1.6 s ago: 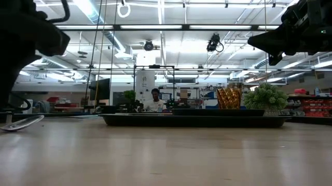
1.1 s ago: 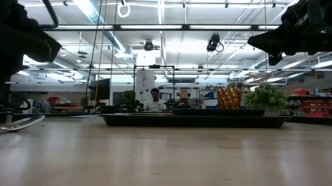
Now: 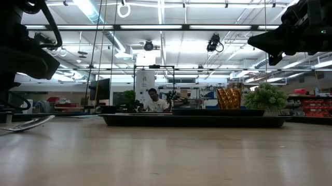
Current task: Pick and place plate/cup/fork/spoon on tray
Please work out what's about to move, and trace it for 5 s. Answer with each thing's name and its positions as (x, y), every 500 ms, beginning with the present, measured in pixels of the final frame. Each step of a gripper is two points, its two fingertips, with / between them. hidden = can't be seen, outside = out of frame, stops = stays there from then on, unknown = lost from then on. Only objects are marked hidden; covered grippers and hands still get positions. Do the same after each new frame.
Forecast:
metal spoon with wooden handle: (25, 126) (67, 104) (129, 91) hidden hidden hidden hidden hidden hidden hidden hidden
left gripper: outside (86, 103)/(79, 100) (135, 91)/(128, 90) (139, 101)/(130, 100) (142, 111)/(132, 110) (149, 103)/(139, 103) (158, 70)/(152, 69) (191, 44)/(187, 43) (213, 20)/(214, 16) outside outside

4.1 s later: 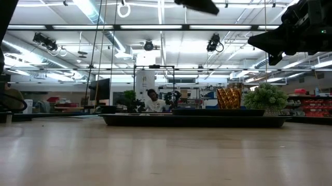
left gripper: (217, 14)/(219, 10) outside outside outside (83, 17)/(70, 6) (82, 31)/(70, 21) (82, 37)/(72, 29) stops

